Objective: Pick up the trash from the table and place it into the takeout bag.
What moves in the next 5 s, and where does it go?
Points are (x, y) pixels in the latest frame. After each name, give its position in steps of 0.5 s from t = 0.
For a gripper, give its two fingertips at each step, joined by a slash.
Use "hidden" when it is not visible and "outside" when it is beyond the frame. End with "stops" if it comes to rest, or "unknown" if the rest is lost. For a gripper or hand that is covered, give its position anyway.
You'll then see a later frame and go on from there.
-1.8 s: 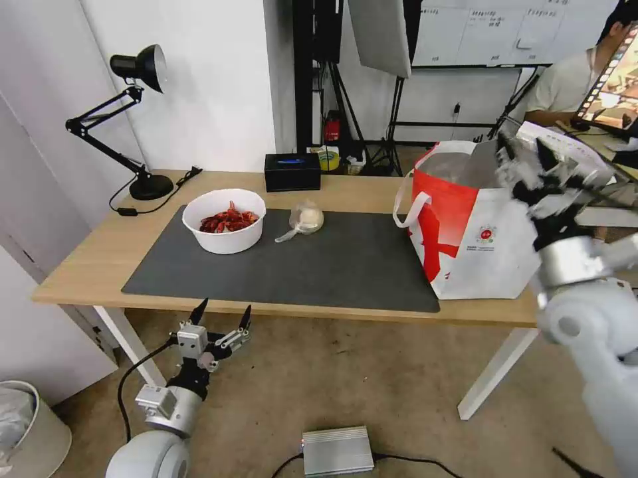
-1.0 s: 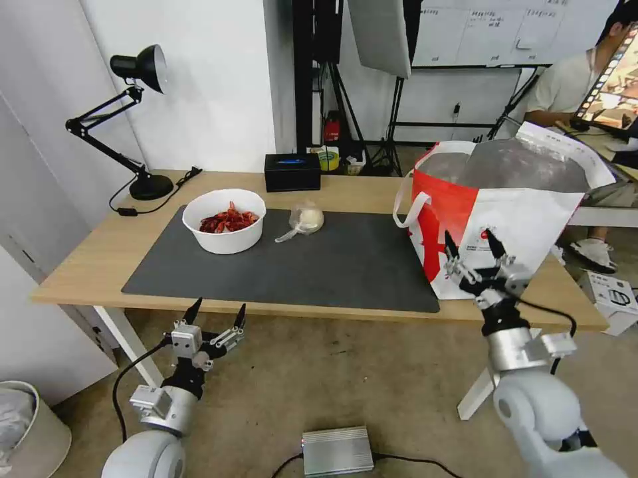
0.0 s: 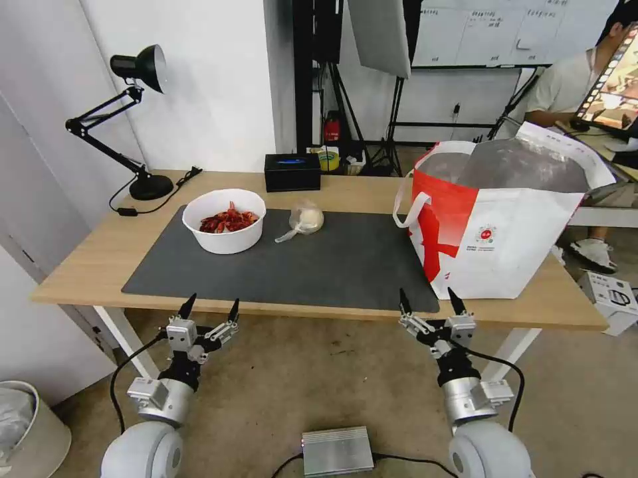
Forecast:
robot's left gripper: (194, 297)/(238, 301) (195, 297)/(239, 301) (192, 299)/(237, 303) (190, 303)/(235, 306) (185, 303)/(231, 307) (184, 306)/(230, 309) (179, 304)/(226, 307) (181, 304)/(228, 307) (182, 306)/(228, 309) (186, 307)/(233, 311) (192, 308)/(238, 312)
robot's right gripper: (450, 289)/(404, 290) (446, 292)/(399, 294) (437, 284)/(391, 287) (420, 264)/(377, 268) (400, 227)/(360, 230) (376, 195)/(338, 197) (349, 180)/(313, 181) (332, 193)/(297, 193) (332, 203)/(299, 204) (335, 209)/(303, 211) (335, 215)/(303, 217)

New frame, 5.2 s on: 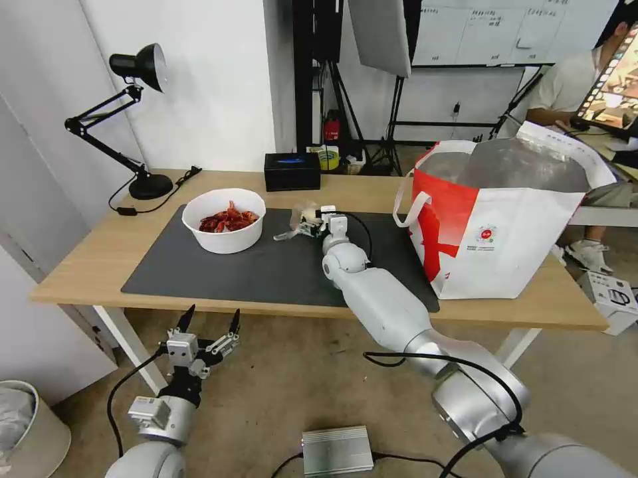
bun in clear plastic bag: (305, 218) (311, 216) (314, 214) (311, 204) (316, 172) (332, 127) (388, 88) (453, 97) (516, 106) (545, 127) (545, 141)
robot's left gripper: (192, 309)/(238, 312) (194, 307)/(240, 311) (194, 307)/(240, 311) (192, 306)/(238, 309) (188, 305)/(234, 308) (182, 305)/(228, 307) (183, 307)/(229, 309) (194, 308)/(239, 311) (203, 310)/(249, 315) stops
robot's right gripper: (336, 215)/(304, 218) (330, 219)/(311, 220) (322, 221)/(320, 222) (315, 211)/(314, 211) (324, 186)/(324, 186) (339, 139)/(338, 139) (389, 92)/(388, 92) (457, 108)/(457, 108) (527, 110)/(526, 110) (551, 136)/(551, 136) (553, 152)/(552, 152)

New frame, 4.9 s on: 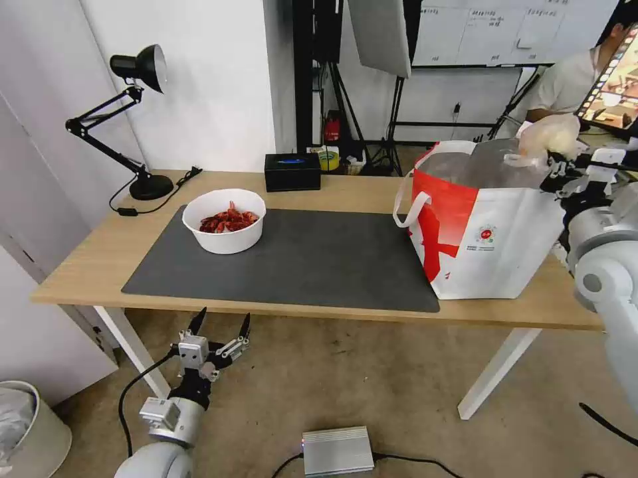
robot's left gripper: (204, 310)/(249, 316) (203, 310)/(249, 315) (203, 311)/(249, 315) (204, 309)/(249, 314) (203, 308)/(249, 313) (200, 304)/(245, 308) (198, 302)/(243, 305) (195, 303)/(240, 306) (193, 301)/(239, 304) (196, 301)/(242, 304) (201, 297)/(246, 301)
robot's right gripper: (555, 150)/(554, 150) (560, 156)/(537, 154) (574, 162)/(522, 157) (565, 141)/(514, 136) (524, 145)/(475, 144) (483, 195)/(437, 199) (481, 230)/(435, 233) (474, 255)/(428, 257) (463, 278)/(418, 280) (454, 288)/(410, 291) (453, 290)/(407, 293)

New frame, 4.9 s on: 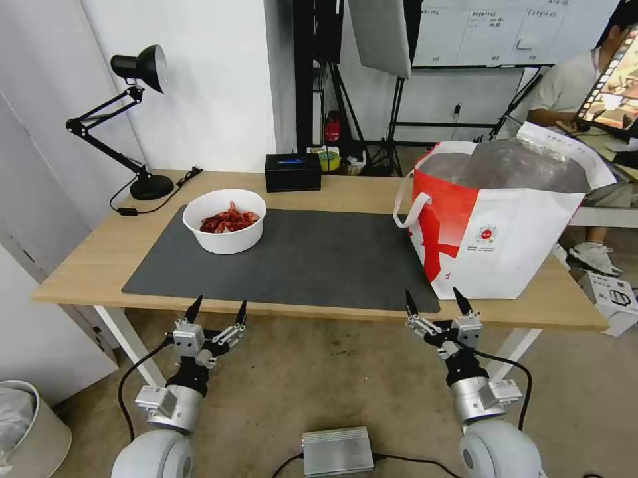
robot's left gripper: (200, 299)/(245, 302) (203, 291)/(248, 295) (206, 270)/(250, 274) (197, 249)/(239, 253) (201, 217)/(240, 224) (187, 197)/(225, 202) (177, 194)/(213, 198) (173, 197)/(208, 201) (176, 199)/(210, 203) (183, 206)/(216, 211) (186, 210)/(216, 214)

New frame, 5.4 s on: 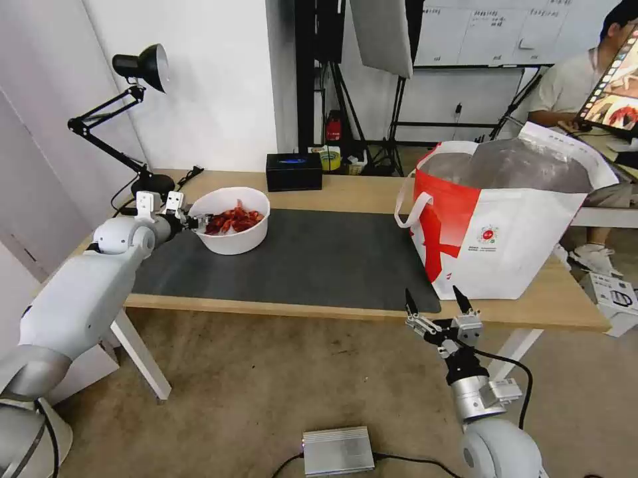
white bowl of crayfish shells: (229, 220) (233, 221) (232, 225) (236, 235) (250, 243) (266, 250) (288, 242) (313, 232) (337, 221) (368, 203) (396, 187)
robot's left gripper: (195, 212)/(212, 215) (204, 213)/(205, 214) (204, 213)/(205, 213) (206, 218)/(206, 218) (222, 225)/(222, 225) (235, 227)/(235, 227) (249, 218)/(249, 218) (276, 203)/(276, 203) (301, 191)/(301, 191) (327, 171)/(327, 171) (358, 152)/(358, 152)

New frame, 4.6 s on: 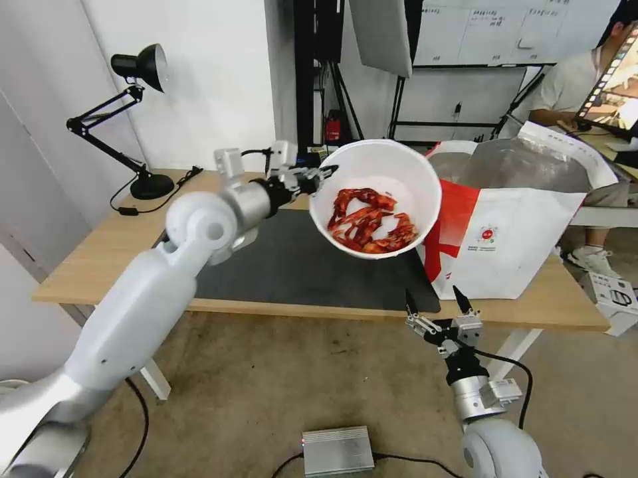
white bowl of crayfish shells: (375, 199) (402, 184) (435, 167) (469, 151) (489, 139) (506, 128) (505, 133) (499, 143) (493, 153) (486, 162) (480, 169)
robot's left gripper: (338, 165)/(338, 165) (360, 150)/(360, 150) (386, 134)/(386, 134) (414, 117)/(415, 117) (448, 109)/(448, 109) (458, 104)/(458, 104) (453, 98)/(453, 98) (446, 106)/(446, 106) (446, 125)/(446, 125) (443, 131)/(446, 132) (433, 134)/(460, 135)

